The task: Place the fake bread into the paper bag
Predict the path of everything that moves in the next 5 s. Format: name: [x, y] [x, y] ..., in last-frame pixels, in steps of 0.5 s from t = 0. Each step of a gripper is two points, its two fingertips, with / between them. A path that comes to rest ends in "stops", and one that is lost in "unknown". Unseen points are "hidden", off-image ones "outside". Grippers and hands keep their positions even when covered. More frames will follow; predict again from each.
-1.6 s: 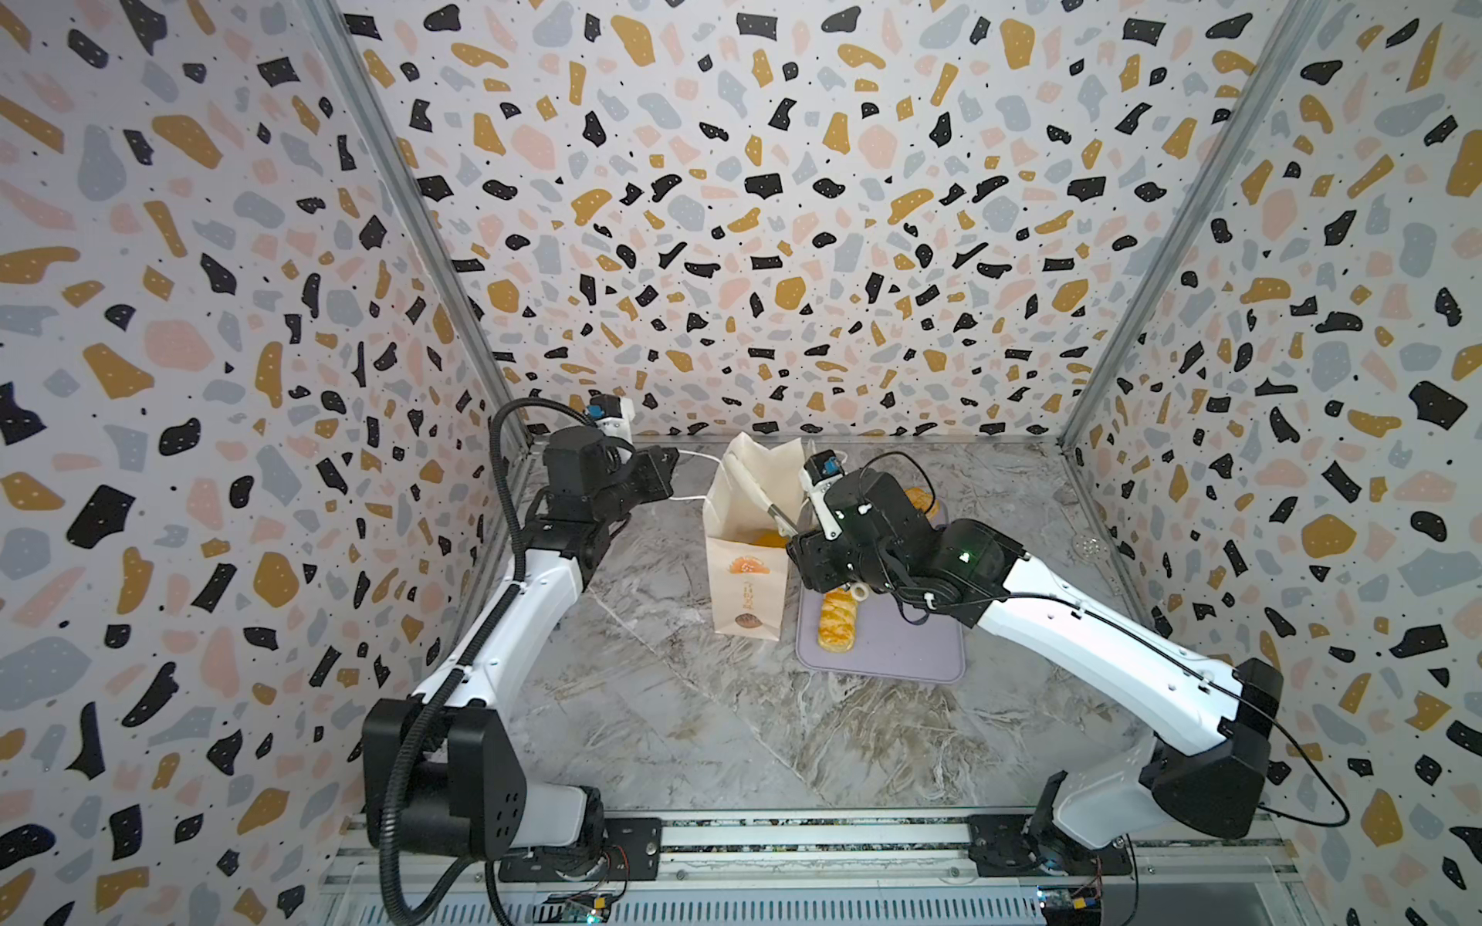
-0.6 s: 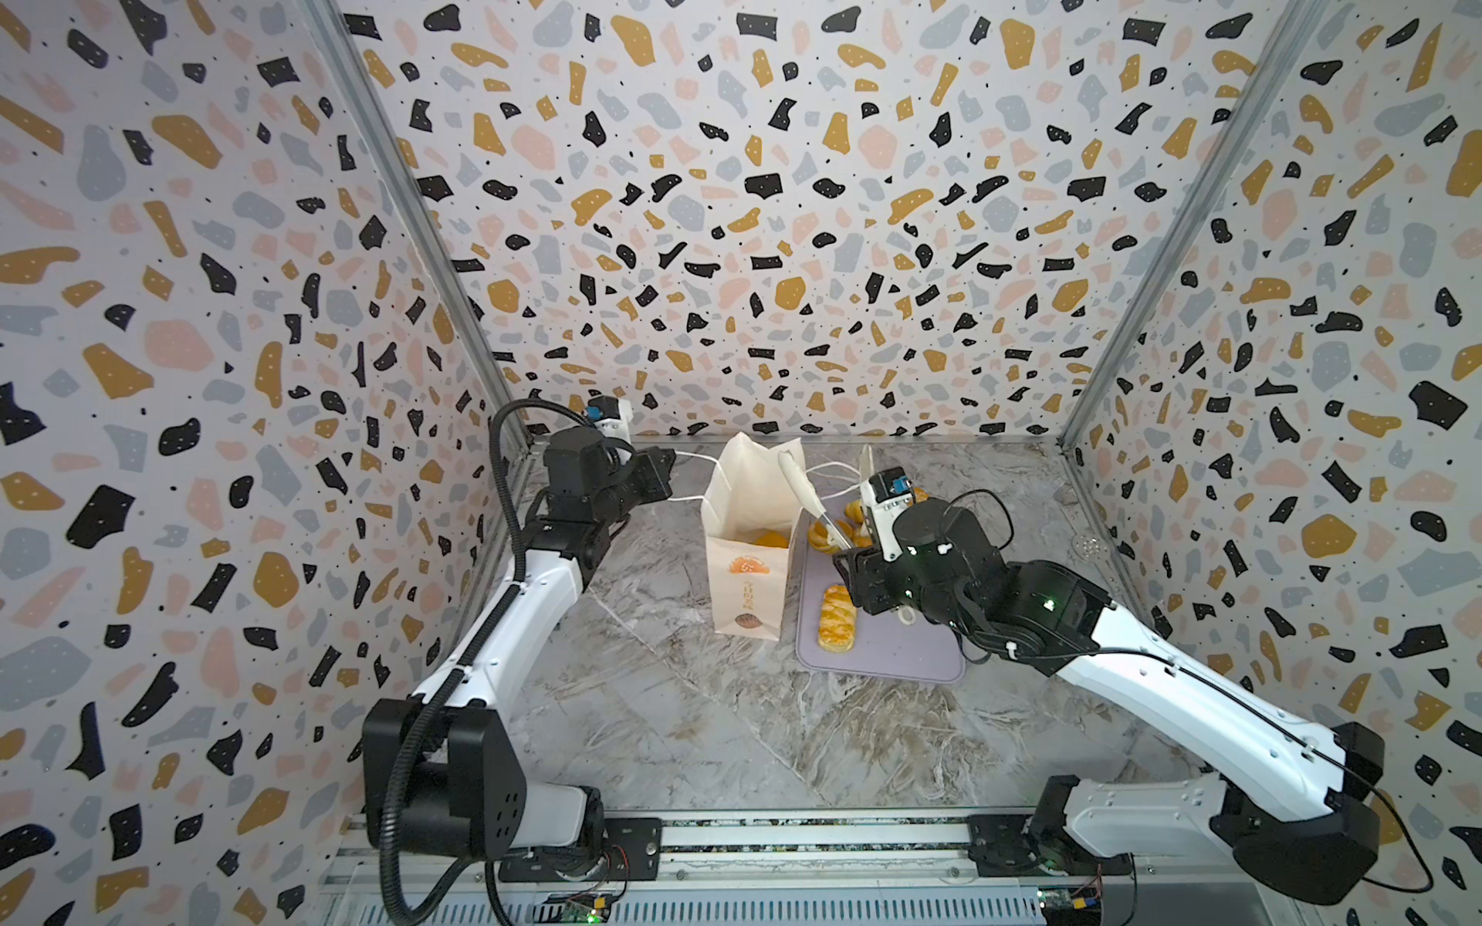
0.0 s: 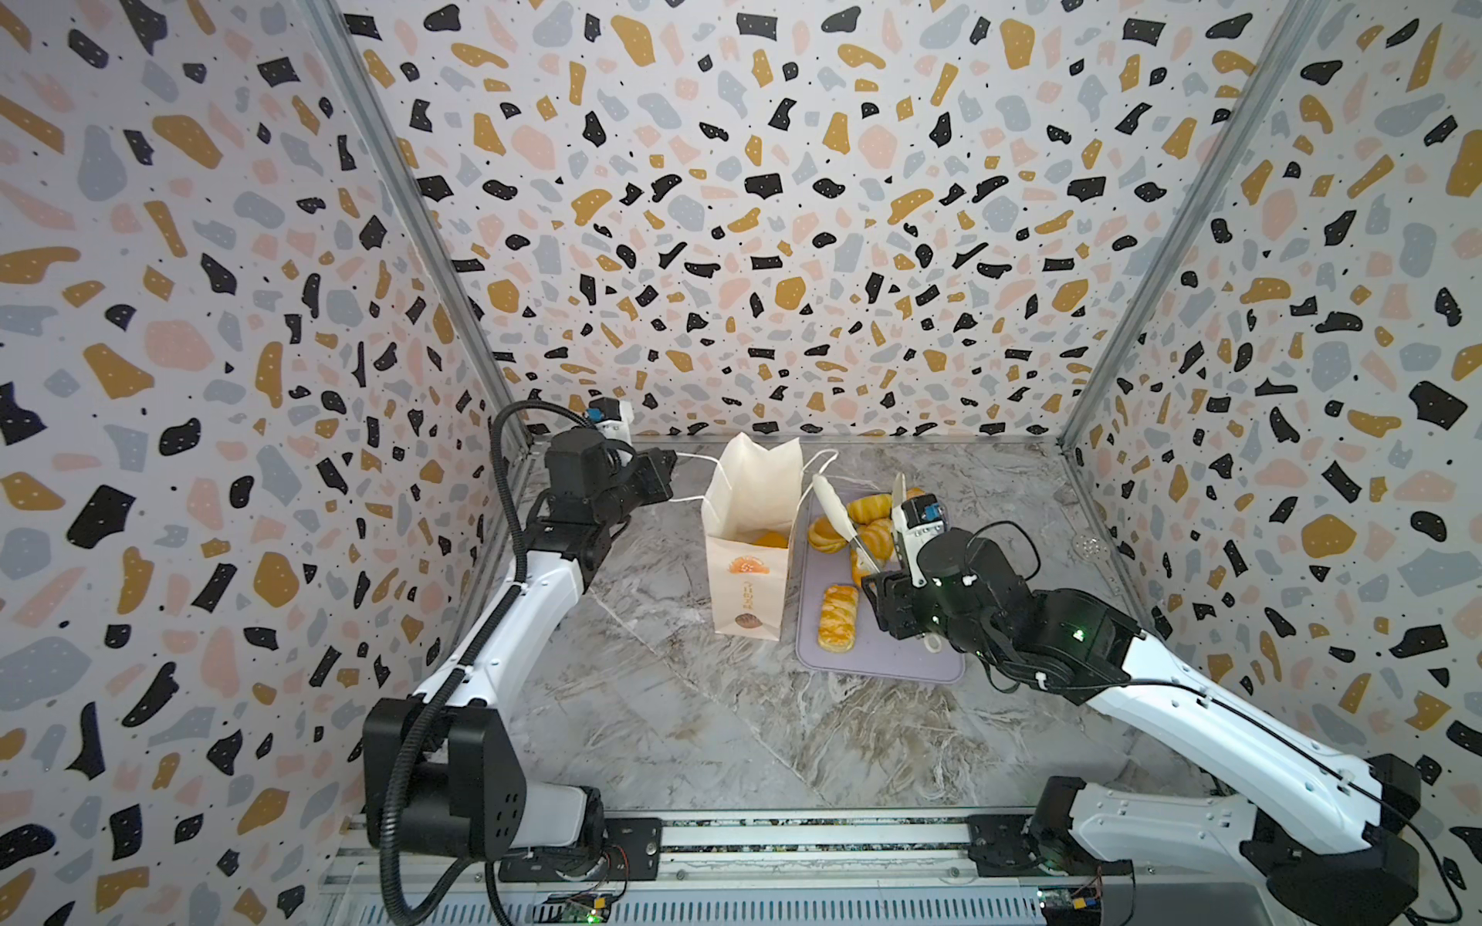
robot's right gripper: [861, 581]/[897, 574] [873, 604]/[909, 598] [873, 628]/[908, 623] [865, 649]/[900, 645] [859, 658]/[894, 654] [853, 666]/[888, 662] [846, 674]/[881, 669] [839, 683]/[874, 678] [843, 684]/[870, 679] [848, 680]/[866, 677] [852, 673]/[871, 670]

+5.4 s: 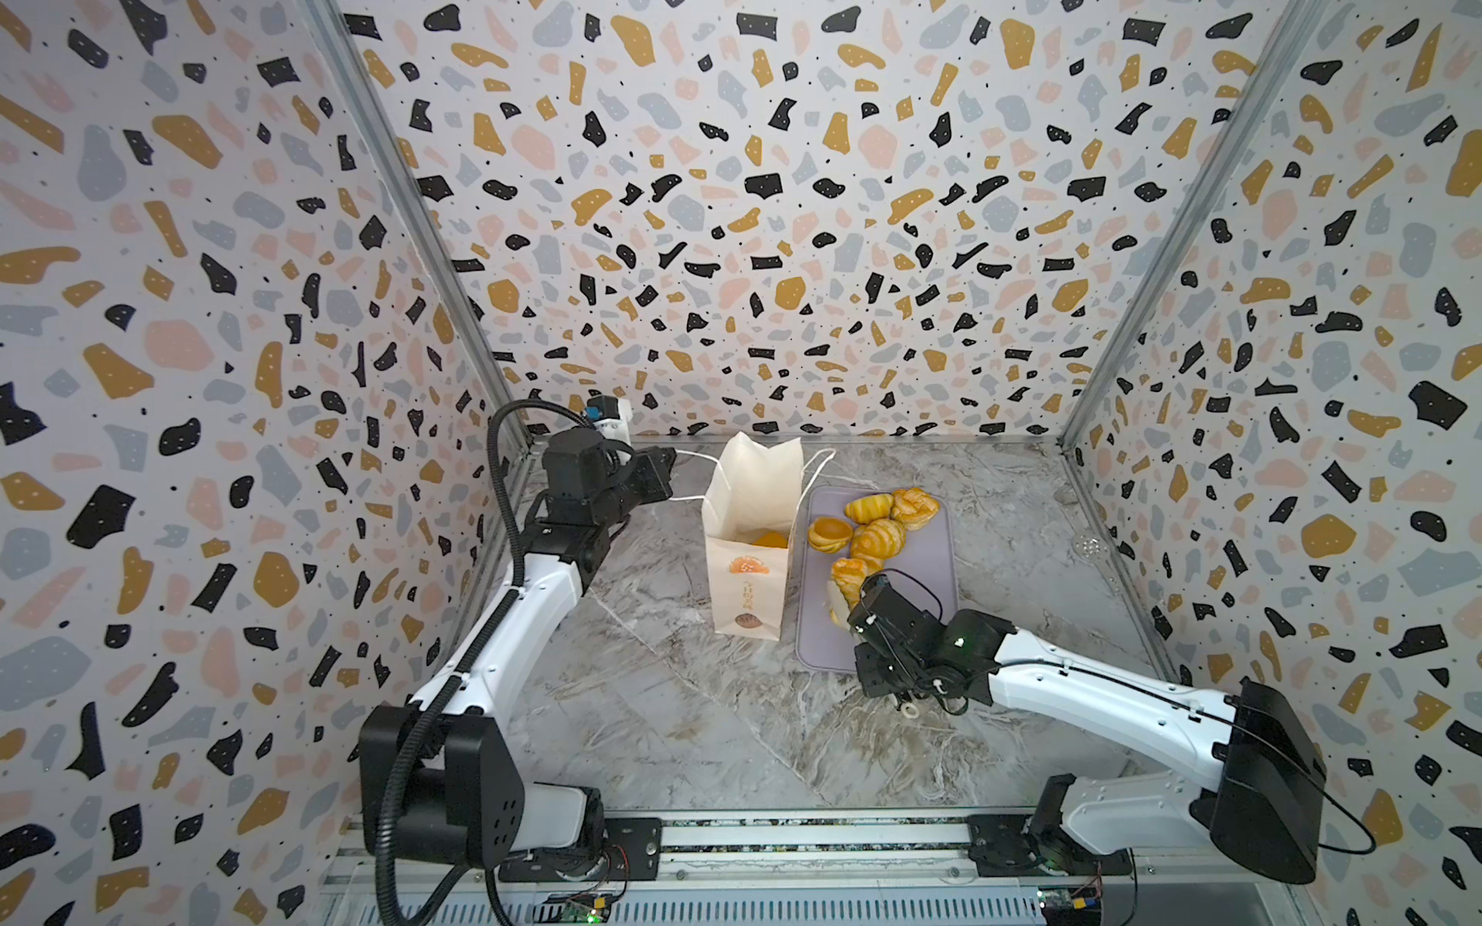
long braided bread: [850, 588] [850, 581] [850, 572] [843, 551] [843, 520] [856, 501] [862, 491] [867, 478] [867, 452] [850, 432] [828, 416]
robot's right gripper: [855, 665]/[874, 663] [854, 659]/[873, 657] [852, 652]/[871, 649] [848, 632]/[866, 630] [844, 604]/[862, 602] [854, 595]/[871, 593] [859, 591]/[876, 589] [864, 578]/[881, 576] [867, 555]/[884, 553] [857, 541]/[875, 538] [839, 528]/[857, 523]

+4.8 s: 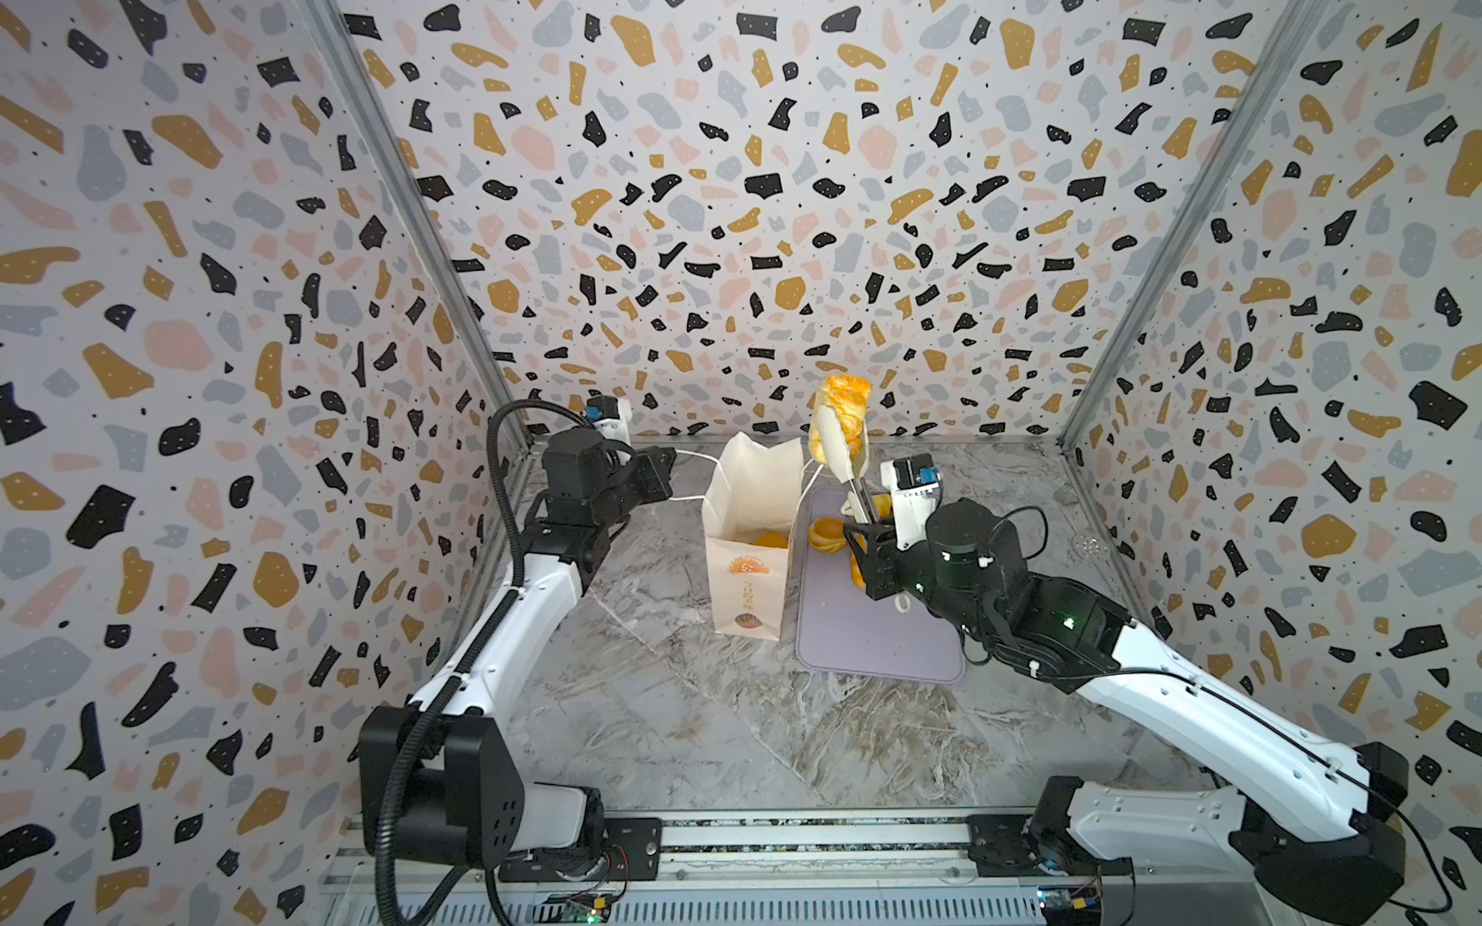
long braided bread: [841, 419] [810, 412] [782, 417] [765, 435] [759, 454] [759, 494] [764, 528] stops
robot's right gripper: [846, 528]/[864, 524] [826, 522]/[844, 517] [795, 525]/[813, 519] [786, 535]/[804, 528] [781, 549]/[798, 542] [778, 566]/[798, 559] [772, 565]/[802, 554] [783, 546]/[814, 537] [827, 536]/[858, 529] [884, 510]/[915, 508] [887, 515]/[917, 514]

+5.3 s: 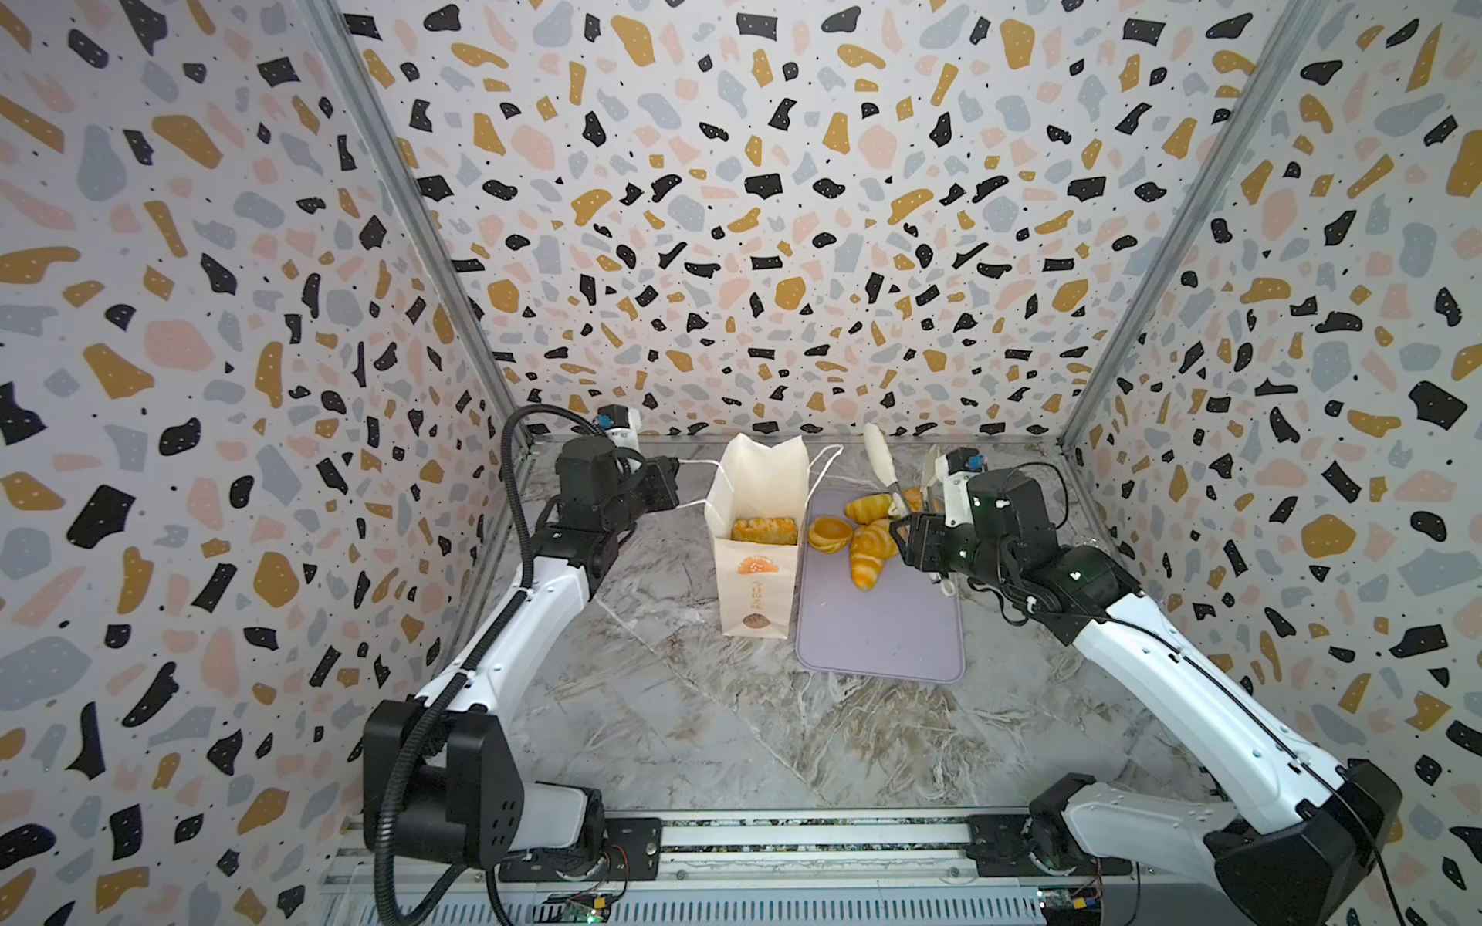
robot's right gripper: [892, 525]/[922, 528] [888, 556]/[920, 561] [891, 563]/[922, 571] [887, 579]/[918, 587] [875, 586]/[905, 594] [871, 585]/[900, 592] [878, 583]/[896, 587] [880, 587]/[897, 591] [891, 590]/[905, 594] [898, 604]/[911, 608] [891, 609]/[903, 612]

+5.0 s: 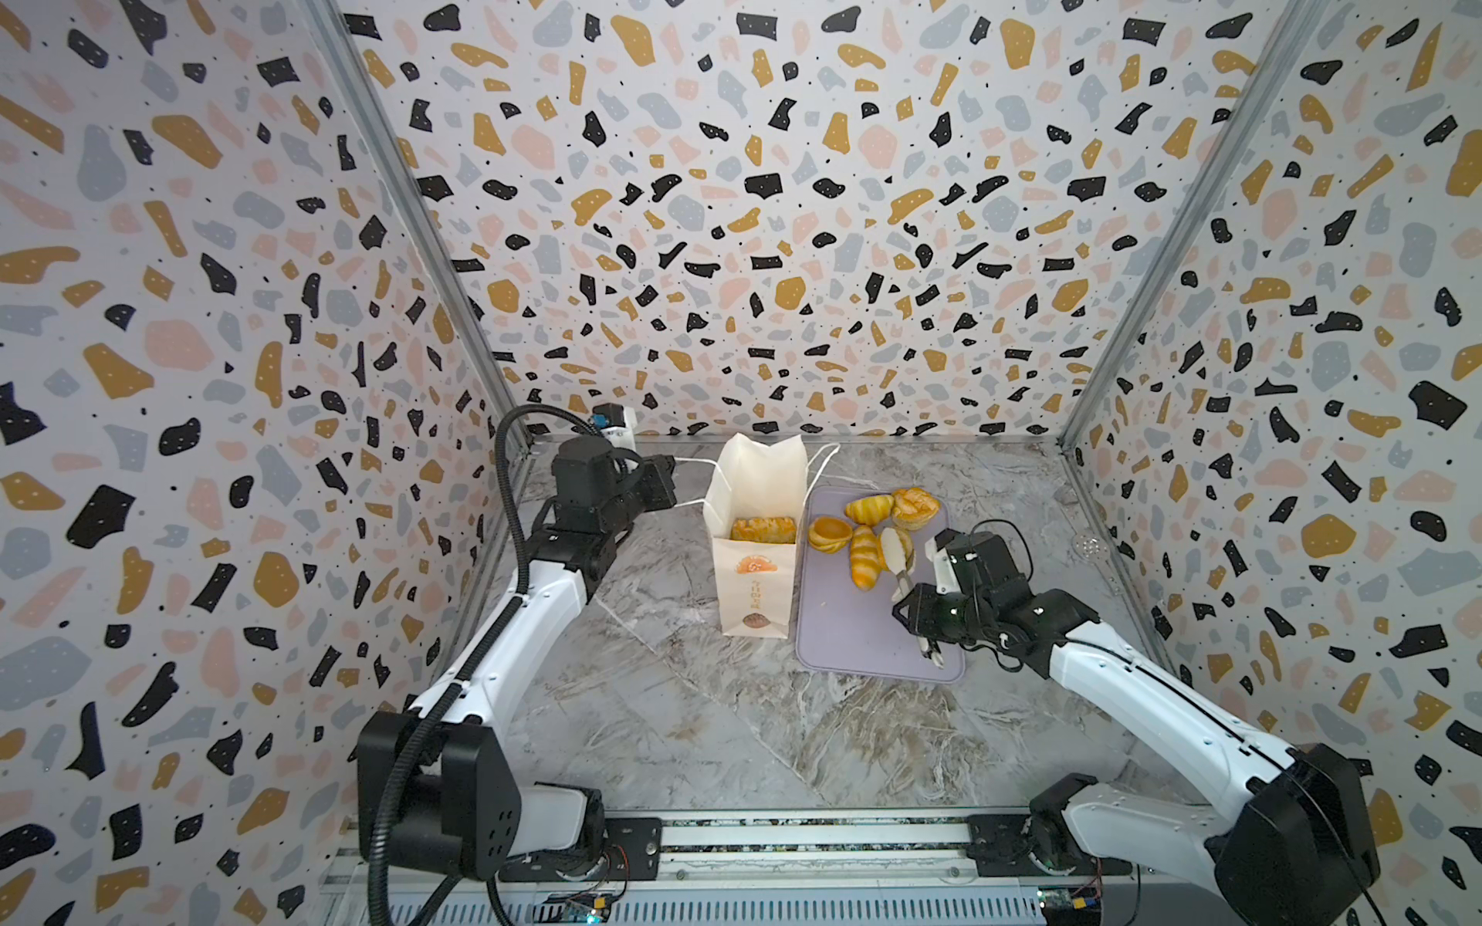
round ridged bread: [894, 546] [897, 538] [901, 527] [904, 510] [904, 488] [897, 465] [889, 445] [878, 431] [850, 414] [815, 421] [795, 433]
robot's right gripper: [891, 609]/[903, 612] [895, 607]/[907, 611] [901, 599]/[911, 601] [901, 594]/[911, 597] [902, 577]/[911, 578] [896, 563]/[905, 564] [890, 553]/[900, 552] [880, 540]/[890, 539] [859, 533]/[869, 531] [832, 537]/[843, 534] [815, 547]/[826, 543]

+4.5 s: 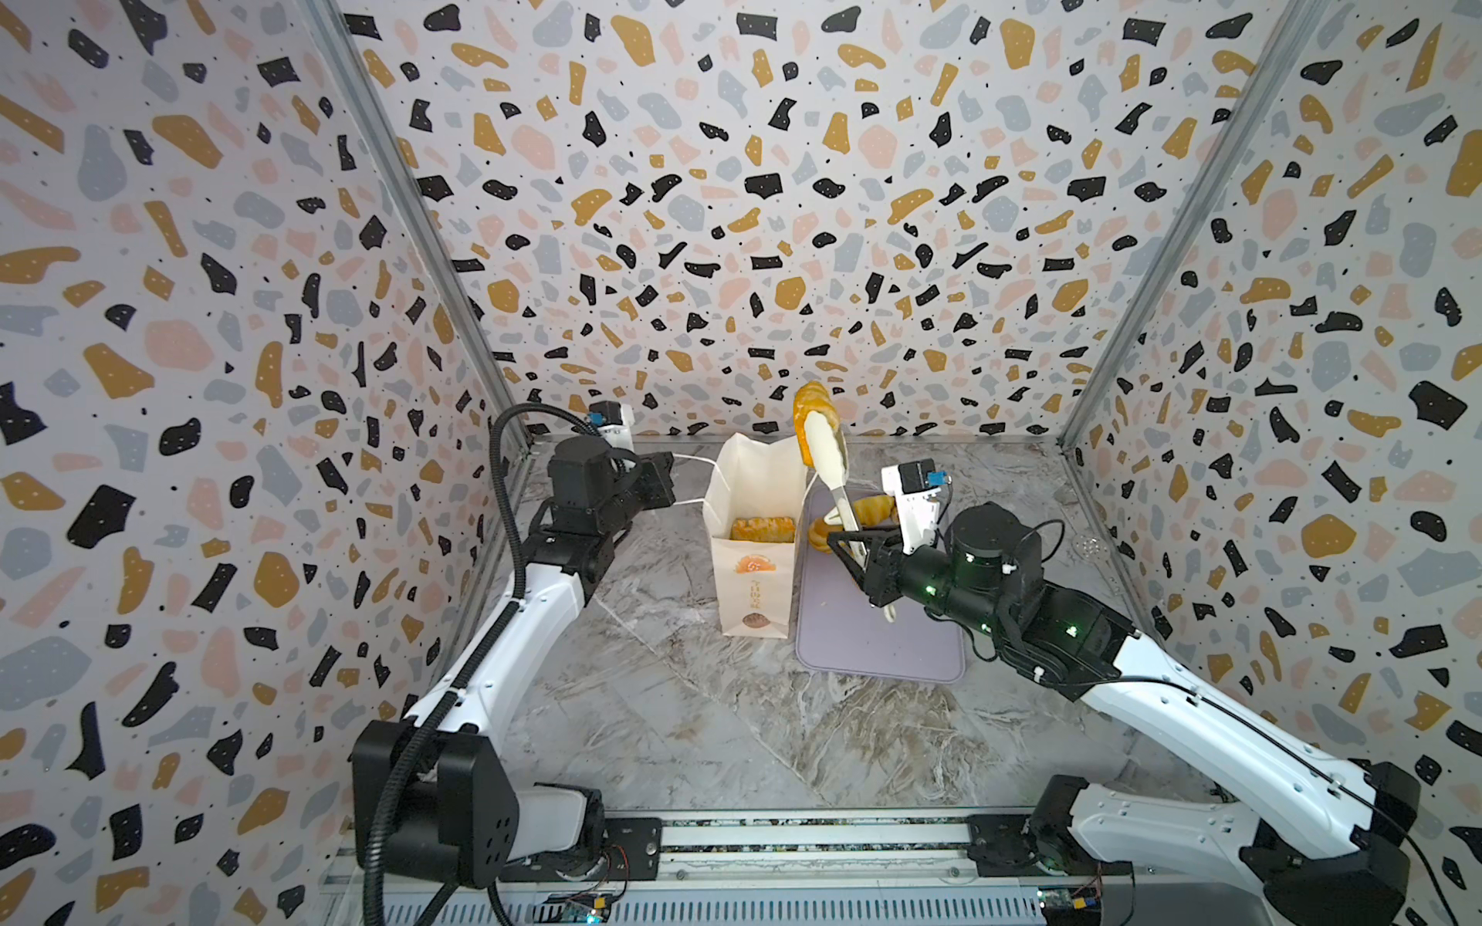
round ridged bread: [815, 421] [795, 433] [774, 447] [759, 468] [754, 491] [750, 535] hidden hidden hidden hidden hidden
robot's right gripper: [832, 537]/[843, 534] [815, 547]/[826, 543] [798, 553]/[809, 549] [785, 565]/[797, 560] [782, 571]/[803, 564] [783, 569]/[807, 561] [810, 555]/[835, 547] [834, 551]/[860, 545] [868, 555]/[896, 551] [890, 575]/[917, 575] [885, 603]/[912, 603]

